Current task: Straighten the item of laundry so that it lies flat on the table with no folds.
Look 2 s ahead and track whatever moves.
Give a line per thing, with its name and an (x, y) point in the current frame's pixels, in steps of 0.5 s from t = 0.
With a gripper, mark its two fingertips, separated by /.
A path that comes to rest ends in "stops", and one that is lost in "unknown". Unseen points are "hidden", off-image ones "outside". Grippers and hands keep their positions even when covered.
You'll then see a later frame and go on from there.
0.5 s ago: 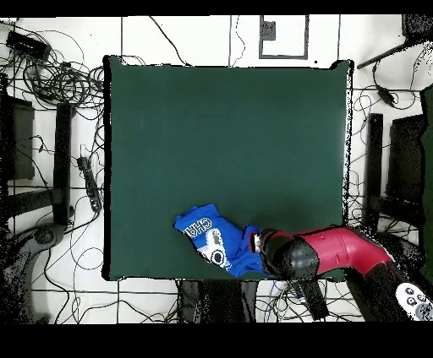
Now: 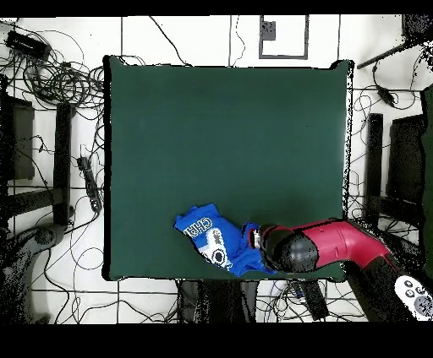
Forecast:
blue printed T-shirt: (225, 242) (229, 237) (231, 232) (233, 228) (233, 225)
gripper: (264, 218)/(264, 218) (267, 203)/(267, 203) (272, 195)/(272, 195) (271, 192)/(271, 192) (272, 180)/(272, 180)

